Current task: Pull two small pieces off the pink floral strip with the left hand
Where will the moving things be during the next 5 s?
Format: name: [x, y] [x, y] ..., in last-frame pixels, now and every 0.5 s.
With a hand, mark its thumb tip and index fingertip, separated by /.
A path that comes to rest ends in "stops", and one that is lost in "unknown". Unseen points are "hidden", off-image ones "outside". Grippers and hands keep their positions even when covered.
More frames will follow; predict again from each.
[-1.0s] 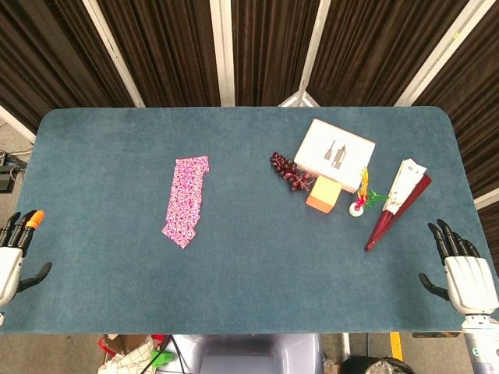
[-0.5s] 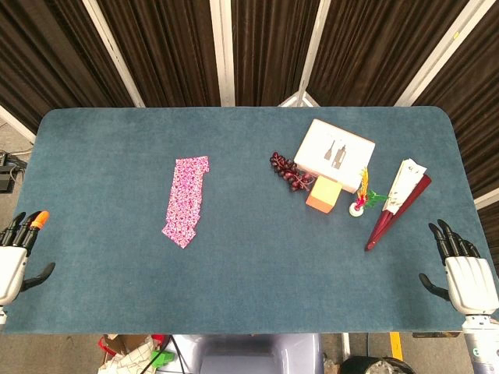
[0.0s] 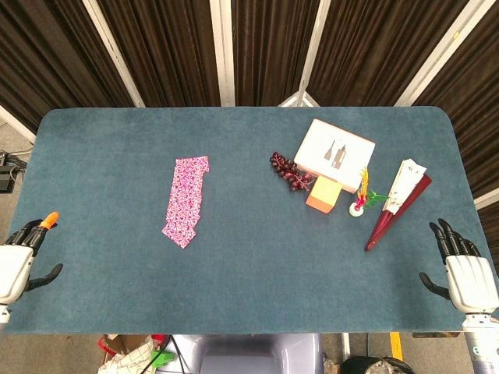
pink floral card: [179, 232] [179, 232] [179, 232] [179, 232] [179, 232] [175, 233] [167, 241] [160, 251] [156, 261] stops
left robot hand: [62, 265]/[56, 214] [94, 236]/[111, 207] [138, 241]/[156, 218] [167, 251]/[183, 233] [166, 252]/[181, 232] [161, 254]/[176, 233] [154, 262]/[168, 242] [147, 272]/[161, 252] [146, 275]/[161, 256] [154, 259]/[170, 238] [166, 243]/[180, 223]

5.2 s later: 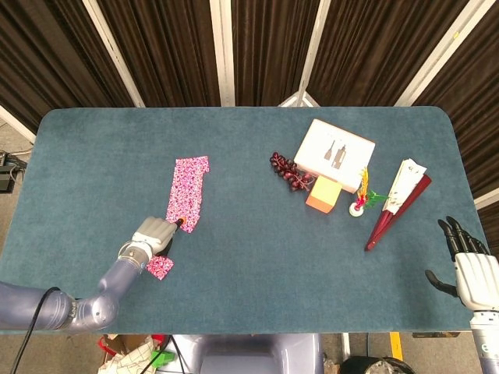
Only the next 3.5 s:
pink floral card: [182, 218] [182, 218] [175, 217] [158, 219] [138, 219] [124, 218] stops
left robot hand: [172, 238]/[184, 219] [172, 240]/[183, 219] [166, 240]/[178, 218] [149, 242]/[160, 220] [130, 243]/[141, 221] [121, 239]/[132, 217] [119, 243]/[130, 211] [89, 262]/[90, 217]

